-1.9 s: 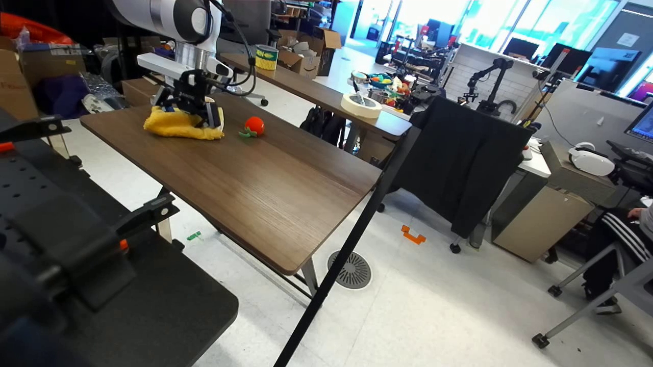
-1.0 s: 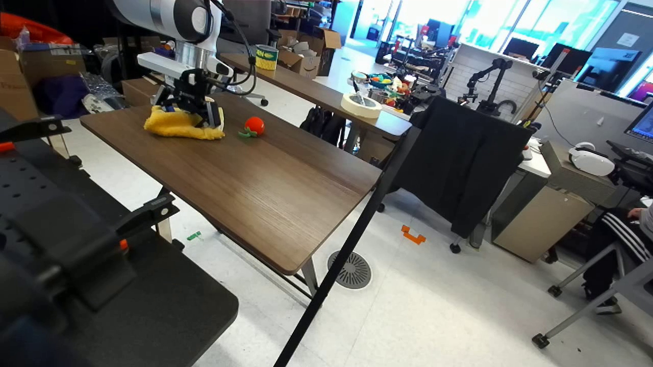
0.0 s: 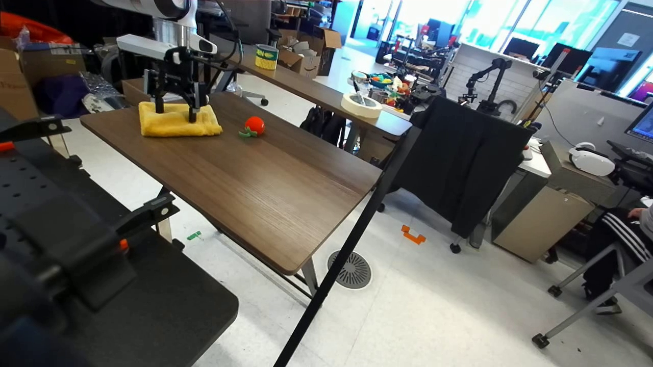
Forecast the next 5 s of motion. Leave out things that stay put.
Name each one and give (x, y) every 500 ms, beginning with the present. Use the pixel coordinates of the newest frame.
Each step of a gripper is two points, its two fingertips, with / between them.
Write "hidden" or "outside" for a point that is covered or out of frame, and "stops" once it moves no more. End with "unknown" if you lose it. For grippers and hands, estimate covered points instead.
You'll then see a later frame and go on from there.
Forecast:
yellow towel: (179, 120) (186, 130) (204, 146) (215, 155) (239, 176) (271, 213) (252, 186) (252, 168) (300, 197) (294, 182) (306, 175)
gripper: (193, 120)/(163, 113) (207, 146)/(180, 136) (226, 169)/(207, 153) (225, 170)/(206, 154) (239, 188)/(225, 167) (275, 237)/(269, 206) (258, 207)/(251, 179) (251, 181)/(243, 158) (302, 217)/(298, 191) (286, 189)/(281, 165) (300, 194)/(297, 171)

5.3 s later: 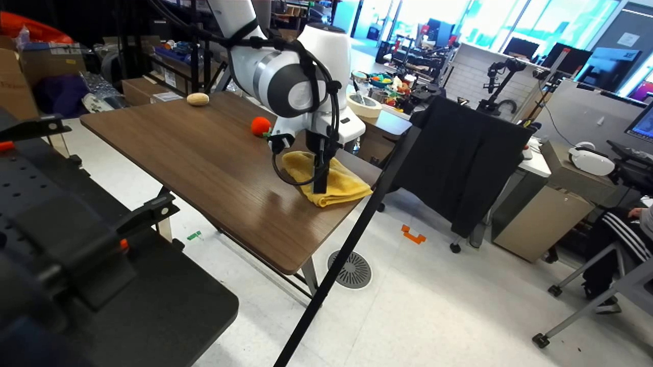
yellow towel: (324, 178) (317, 165) (314, 169) (286, 167) (214, 152) (182, 152) (211, 169) (211, 164) (168, 137) (181, 143) (244, 183)
gripper: (321, 196)/(322, 173) (314, 175)/(318, 156) (313, 185)/(309, 168) (298, 184)/(285, 167) (233, 166)/(213, 149) (176, 146)/(151, 123) (236, 191)/(223, 162) (233, 182)/(217, 156) (183, 152)/(162, 135) (193, 153)/(171, 136) (262, 204)/(248, 181)

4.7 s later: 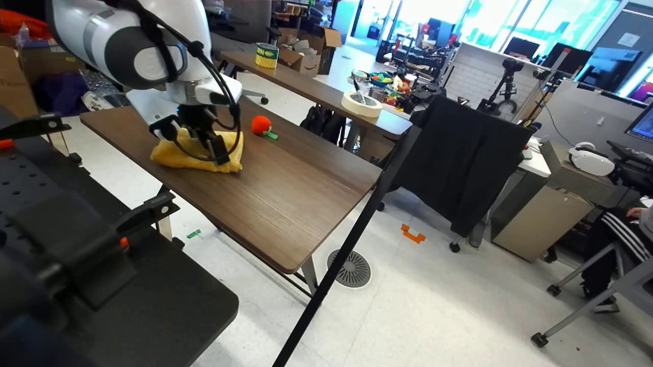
yellow towel: (198, 151) (267, 199) (262, 192) (196, 154) (157, 133) (172, 129) stops
red toy tomato with green stem: (262, 126) hidden hidden (262, 126) (262, 126) (262, 126) (262, 126) (262, 126) (263, 127) (264, 127) (282, 137)
gripper: (216, 168)/(197, 148) (282, 221)/(270, 196) (281, 219)/(270, 193) (212, 172)/(194, 152) (177, 145)/(154, 128) (236, 111)/(219, 90) (285, 115)/(274, 94) (275, 130)/(267, 111) (268, 133)/(262, 118) (269, 135)/(267, 130) (295, 146)/(295, 146)

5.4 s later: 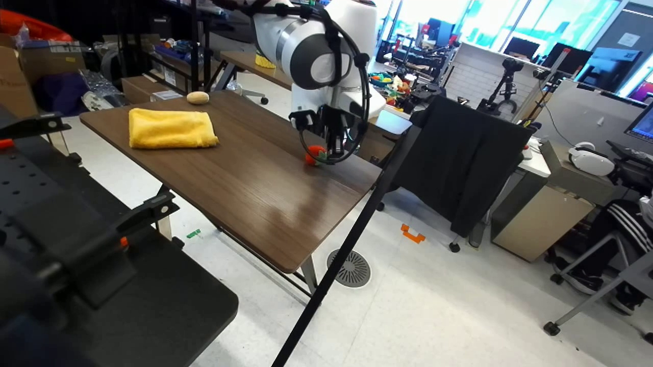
red toy tomato with green stem: (316, 156) (321, 159) (325, 162) (332, 167) (340, 174) stops
gripper: (331, 164)/(331, 164) (355, 174)/(355, 174) (347, 175)/(347, 167) (313, 130)/(308, 107) (244, 96)/(233, 73) (234, 93)/(221, 73) (225, 103)/(203, 80) (225, 104)/(203, 82) (219, 84)/(195, 64) (208, 91)/(185, 75) (214, 109)/(192, 94)

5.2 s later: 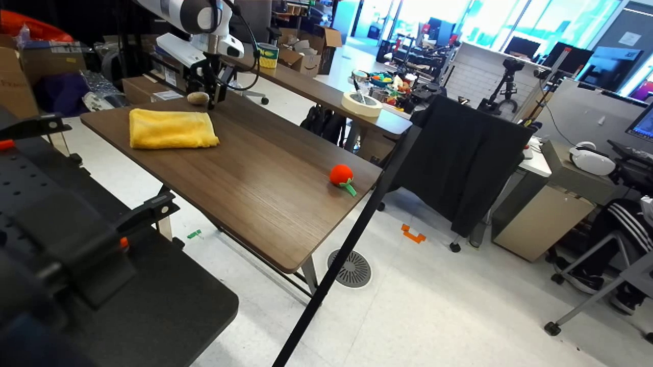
beige toy potato: (198, 99) (221, 97) (245, 95) (276, 129) (302, 128) (291, 127) (289, 127) (298, 127) (308, 127) (306, 135) (303, 143)
gripper: (211, 109)/(192, 96) (209, 97)/(202, 92) (246, 95)/(243, 92) (283, 135)/(281, 132) (311, 130)/(309, 127) (297, 130)/(296, 128) (280, 127)/(278, 124) (301, 114)/(299, 111) (314, 133)/(312, 130) (310, 145)/(307, 138) (280, 128)/(271, 111)

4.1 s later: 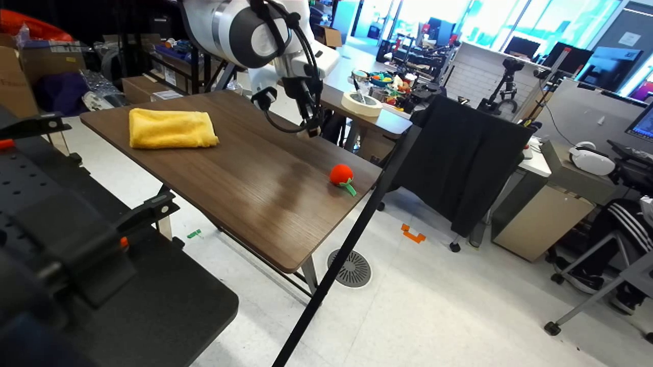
yellow towel: (172, 129) (172, 129) (172, 129) (172, 129) (172, 129) (172, 129) (172, 129) (175, 128) (178, 127) (208, 132) (249, 132)
beige toy potato: (309, 127) (306, 136) (302, 145) stops
gripper: (314, 136)/(312, 133) (309, 145)/(305, 136) (271, 121)/(260, 102) (197, 80)/(179, 58) (179, 80)/(157, 57) (177, 86)/(154, 64) (174, 105)/(150, 89) (187, 133)/(165, 118) (195, 133)/(173, 119) (227, 152)/(211, 137) (266, 152)/(258, 136)

